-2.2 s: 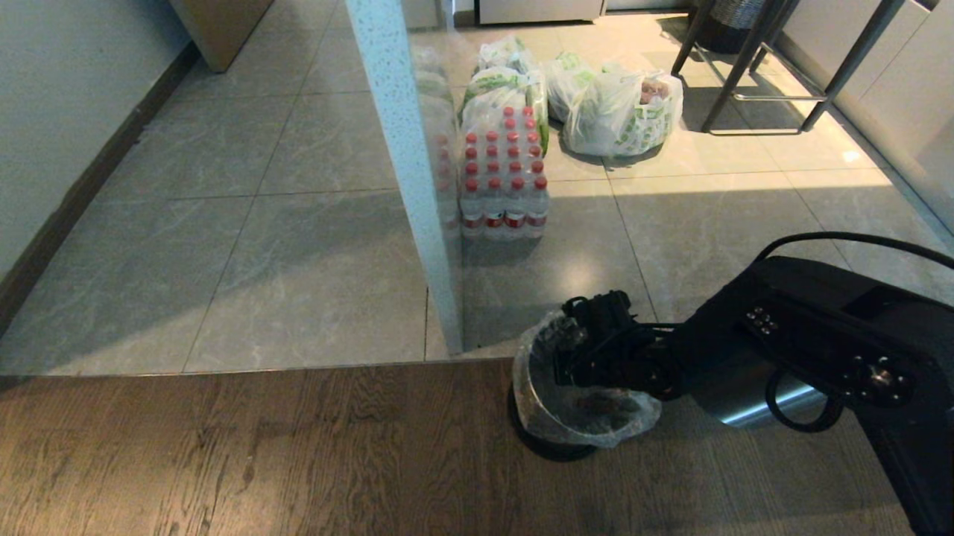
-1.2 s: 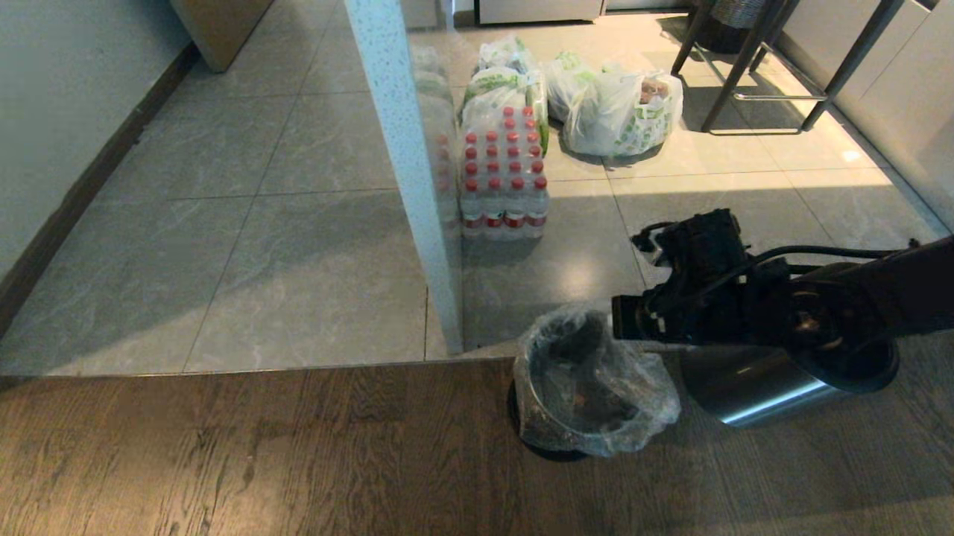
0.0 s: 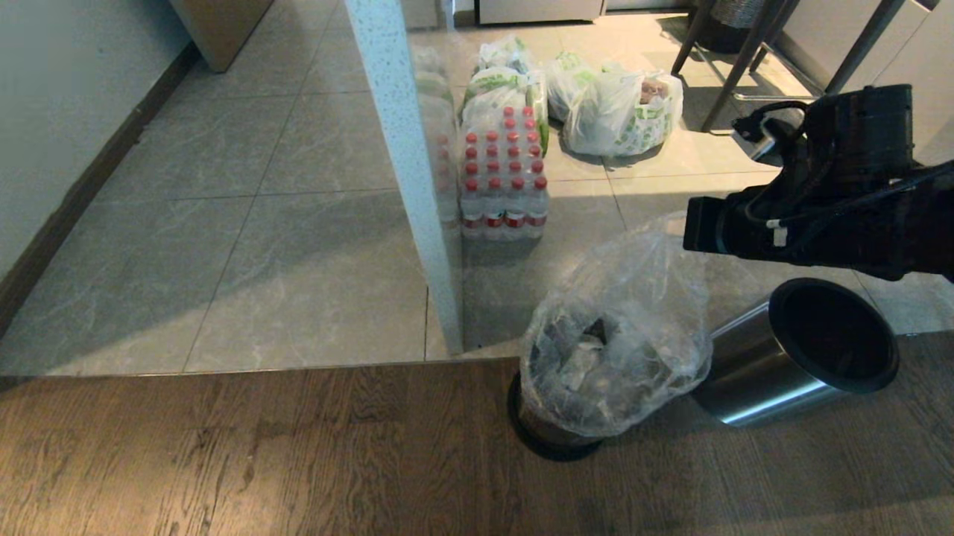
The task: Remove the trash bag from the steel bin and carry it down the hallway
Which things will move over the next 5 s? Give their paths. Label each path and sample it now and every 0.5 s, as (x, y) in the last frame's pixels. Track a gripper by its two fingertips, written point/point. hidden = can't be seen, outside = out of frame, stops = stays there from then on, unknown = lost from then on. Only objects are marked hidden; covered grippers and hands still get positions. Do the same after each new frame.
clear plastic trash bag: (614, 338) (599, 363) (588, 380) (585, 386) (580, 386) stops
robot's right gripper: (665, 225)/(666, 225) (622, 286)/(624, 286) (574, 348)/(576, 347) (561, 394)/(563, 394) (534, 405)/(536, 404) (536, 409)/(538, 408) (546, 414)/(557, 408) (537, 424)/(577, 401) (556, 451)/(606, 418) (547, 447)/(598, 406) (533, 429)/(586, 393)

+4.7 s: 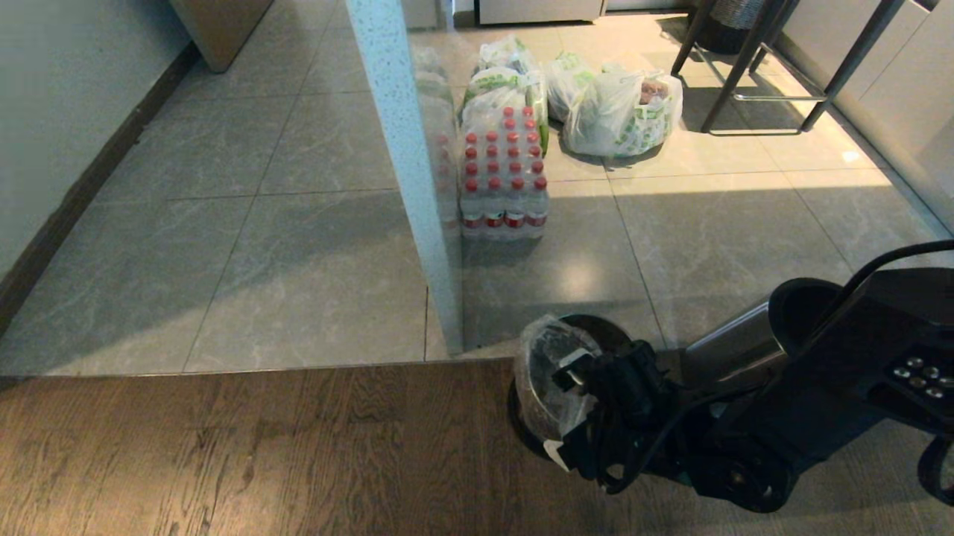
clear plastic trash bag: (575, 387) (578, 385) (577, 381) (580, 381) (598, 381) (613, 376) (603, 373) (588, 369) (572, 366) (568, 371) (564, 375)
small steel bin with black base: (571, 387) (571, 387) (571, 387) (572, 387) (590, 384) (588, 388) (578, 385) (567, 380) (556, 375) stops
robot's right gripper: (546, 450)/(597, 408) (528, 410)/(584, 382) (520, 388)/(577, 369) (533, 377)/(568, 368) (553, 374)/(555, 374) (566, 371)/(567, 370) (575, 350)/(576, 349) (589, 313)/(591, 312) (588, 331)/(589, 330) (579, 408)/(580, 407) (568, 423)/(586, 414)

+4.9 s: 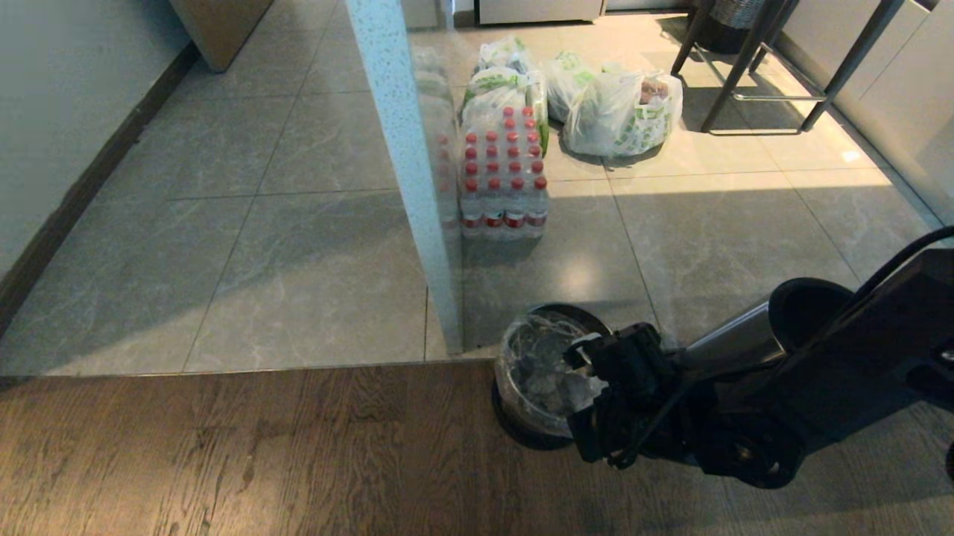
robot's right gripper: (572, 422)/(584, 416) (564, 416)/(605, 395) (586, 366)/(644, 348) (619, 373)/(682, 359) (604, 376)/(665, 380) (593, 368)/(652, 375) (568, 360)/(628, 362) (541, 371)/(599, 368) (529, 370)/(585, 367) (521, 373)/(577, 370) (511, 378)/(565, 375)

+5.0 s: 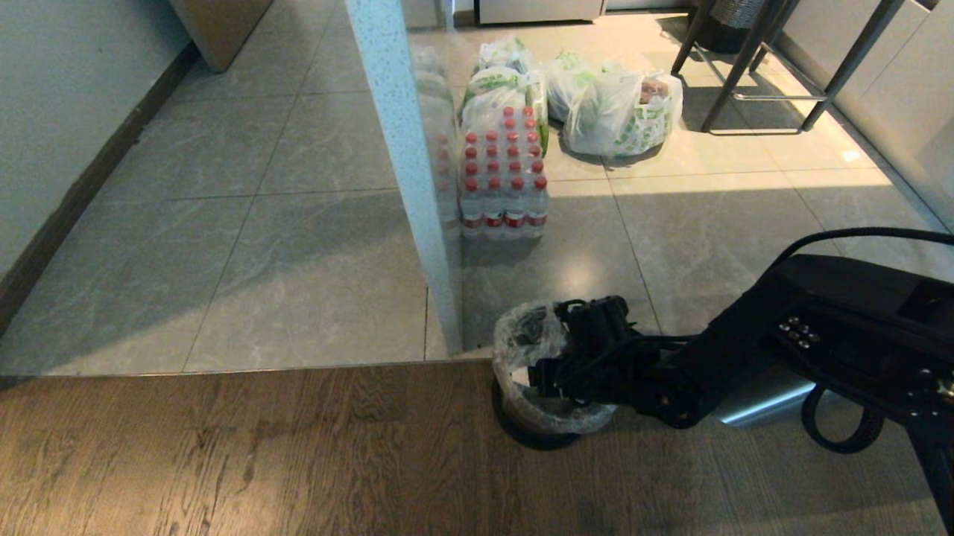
clear plastic trash bag: (553, 369) (549, 369) (553, 372) (554, 371) (555, 366) (555, 360) (569, 345) (602, 324) (651, 295) (738, 362) (811, 436)
robot's right gripper: (511, 378)/(565, 375) (507, 387)/(559, 384) (509, 389)/(550, 386) (527, 384)/(529, 384) (532, 377)/(533, 377) (560, 347)/(562, 347) (604, 324)/(606, 324) (645, 279)/(647, 279) (715, 231)/(716, 232) (877, 220)/(878, 220) outside

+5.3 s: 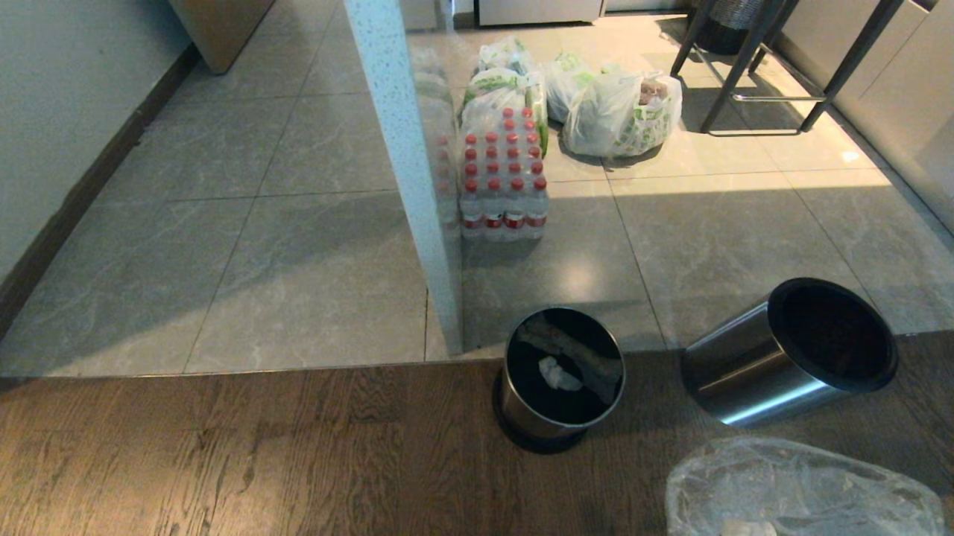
clear plastic trash bag: (802, 514) (793, 510) (796, 507) (805, 505) (815, 496) (820, 501) (820, 501) (821, 497) (824, 506) (828, 512) (832, 517)
small steel bin with black base: (559, 380) (559, 380) (559, 380) (559, 380) (559, 380) (559, 380) (559, 380) (557, 386) (553, 403) (550, 423) (548, 438)

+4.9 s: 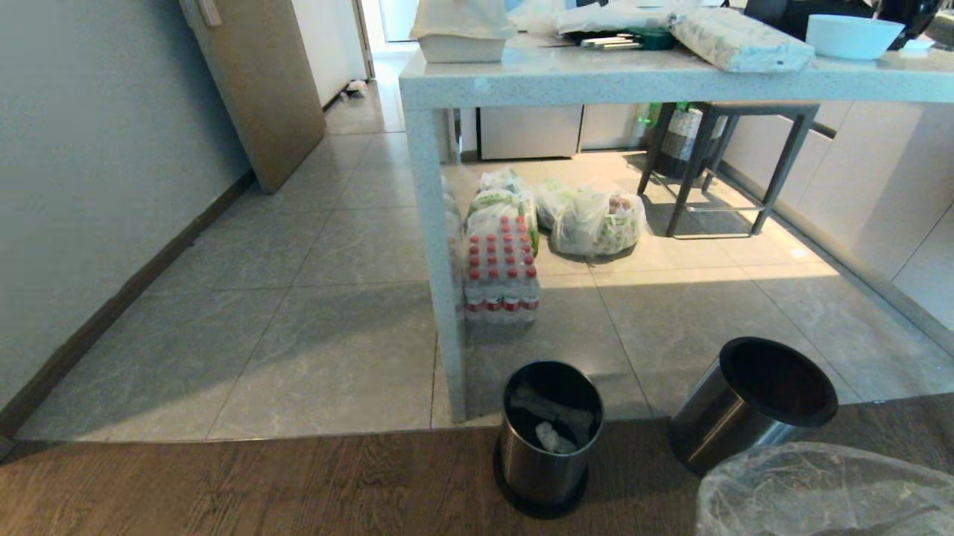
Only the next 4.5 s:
small steel bin with black base: (549, 438) (547, 440) (555, 440) (582, 439) (628, 437) (674, 436) (721, 433) (767, 432) (797, 432) (818, 454)

